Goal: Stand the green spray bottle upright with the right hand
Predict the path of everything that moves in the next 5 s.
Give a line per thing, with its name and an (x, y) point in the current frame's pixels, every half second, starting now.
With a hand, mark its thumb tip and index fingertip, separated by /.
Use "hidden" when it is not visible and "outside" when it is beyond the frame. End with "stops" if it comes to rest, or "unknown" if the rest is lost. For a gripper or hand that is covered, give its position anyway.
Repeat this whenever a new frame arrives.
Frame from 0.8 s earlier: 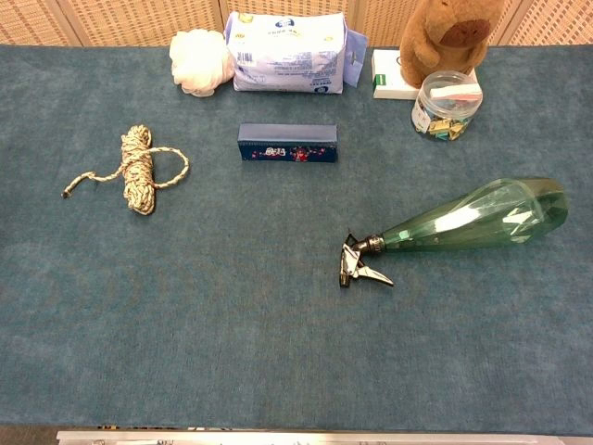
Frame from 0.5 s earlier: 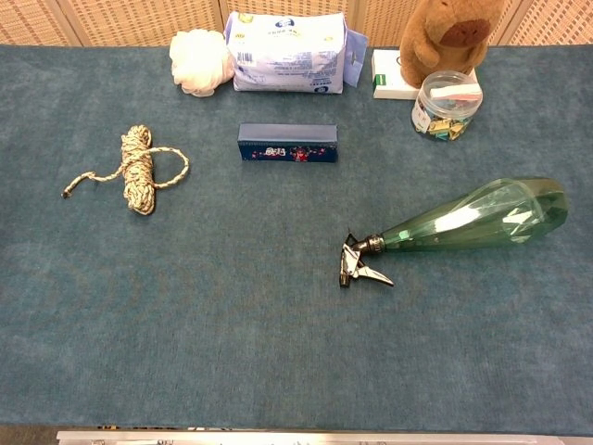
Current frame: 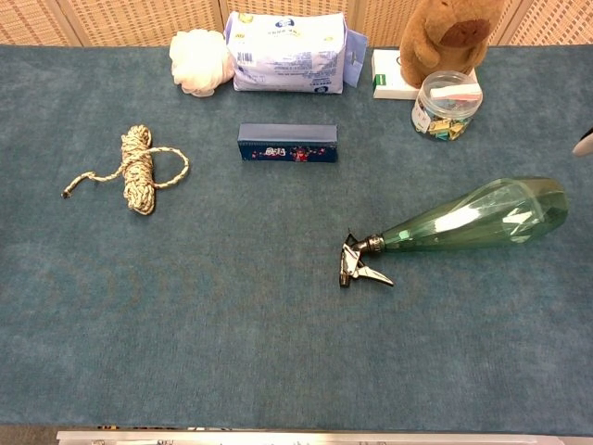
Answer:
green spray bottle: (468, 223) (468, 223) (468, 223) (468, 223) (468, 223) (468, 223) (466, 218) (442, 209) (392, 177) (395, 141) (407, 134)
right robot hand: (574, 153)/(591, 93) (526, 204)/(503, 144) (481, 248)/(425, 189) (454, 259)/(401, 205) (452, 258)/(401, 206) (450, 257)/(403, 209) (448, 251)/(407, 205) (429, 240)/(395, 187) (385, 216)/(366, 141) (376, 192)/(368, 112) (384, 178)/(381, 110)

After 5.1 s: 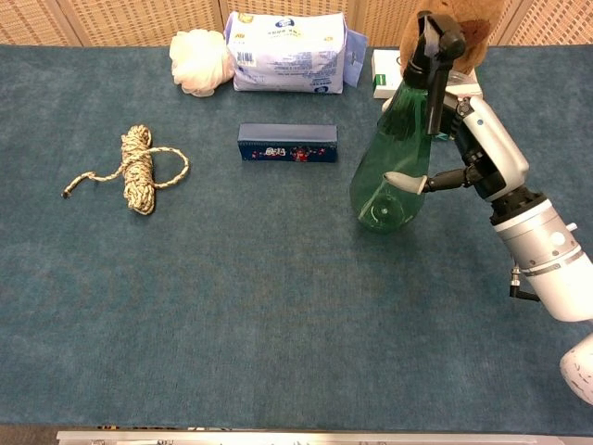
green spray bottle: (407, 135) (410, 137) (417, 148) (426, 153) stops
right robot hand: (385, 175)/(383, 110) (388, 174)/(386, 113) (398, 184)/(396, 123) (406, 193)/(402, 130) (409, 199)/(404, 116) (411, 203)/(408, 99) (418, 205)/(421, 87) (437, 199)/(446, 70) (496, 192)/(515, 46) (577, 170)/(591, 32) outside

